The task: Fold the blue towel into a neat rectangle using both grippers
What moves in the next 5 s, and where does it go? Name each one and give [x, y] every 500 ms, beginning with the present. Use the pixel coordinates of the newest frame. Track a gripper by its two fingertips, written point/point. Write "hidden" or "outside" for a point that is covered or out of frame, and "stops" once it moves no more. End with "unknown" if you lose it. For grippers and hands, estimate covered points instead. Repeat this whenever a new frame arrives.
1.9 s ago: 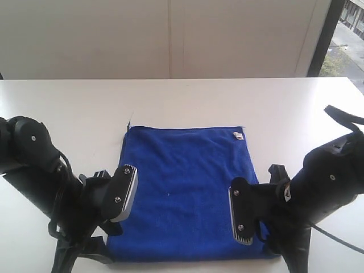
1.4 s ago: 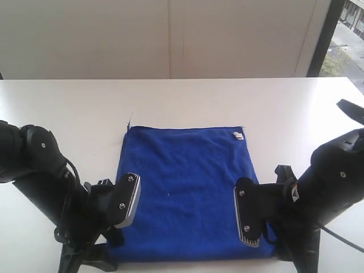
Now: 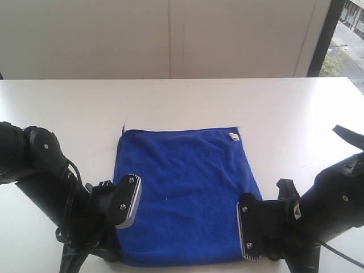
blue towel: [185, 198] [186, 201] [187, 192] [188, 183] [183, 176] [182, 172] [182, 168] [181, 164] [177, 160] [173, 157] [172, 156]
robot's left gripper: [118, 255]/[117, 260] [117, 259]/[115, 264] [118, 235]/[117, 241] [121, 205]/[121, 210] [121, 164]/[122, 169] [118, 152]/[119, 157] [126, 140]/[128, 144] [124, 135]/[125, 139] [129, 132]/[130, 136] [124, 126]/[125, 130] [130, 126]/[131, 129]
robot's right gripper: [273, 256]/[271, 244] [282, 254]/[282, 252] [281, 237]/[281, 236] [270, 205]/[271, 204] [261, 177]/[262, 176] [252, 160]/[252, 159] [246, 153]/[246, 152] [244, 141]/[245, 140] [240, 144]/[240, 143] [238, 143]/[239, 142] [239, 147]/[239, 147]

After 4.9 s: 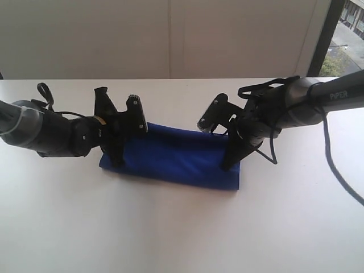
blue towel: [172, 156] [172, 156] [172, 155] [172, 154] [173, 154] [173, 154] [173, 155] [179, 166] [183, 175] stops
robot's left gripper: [129, 121]/[130, 124] [130, 122]/[132, 126] [118, 103]/[129, 134] [117, 88]/[129, 120] [109, 80]/[127, 111] [132, 137]/[133, 139] [142, 157]/[142, 158] [143, 180]/[144, 182] [143, 167]/[144, 168] [143, 149]/[144, 150] [140, 144]/[141, 145]
robot's right gripper: [239, 146]/[239, 145] [239, 150]/[240, 148] [238, 156]/[253, 129] [242, 140]/[261, 113] [240, 135]/[259, 115] [202, 152]/[202, 152] [208, 181]/[208, 181] [226, 194]/[226, 194] [234, 188]/[234, 188] [234, 177]/[234, 177] [247, 199]/[247, 199]

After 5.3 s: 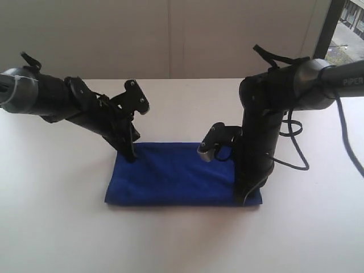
robot's left gripper: [138, 138]/[138, 140] [140, 161]/[141, 163] [139, 169]/[140, 170] [96, 76]/[97, 78] [61, 83]/[63, 84] [52, 176]/[53, 178] stops
robot's right gripper: [247, 196]/[247, 196] [239, 138]/[239, 138] [240, 147]/[240, 147] [271, 76]/[271, 76] [346, 115]/[346, 115] outside outside outside outside outside outside

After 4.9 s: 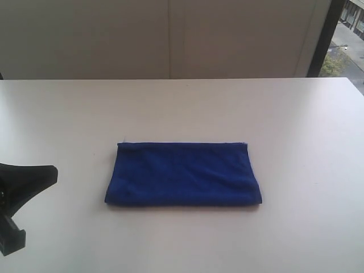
robot's left gripper: [51, 175]/[53, 176] [51, 175]/[53, 176] [51, 175]/[53, 176] [28, 159]/[30, 161] outside outside outside outside outside outside outside

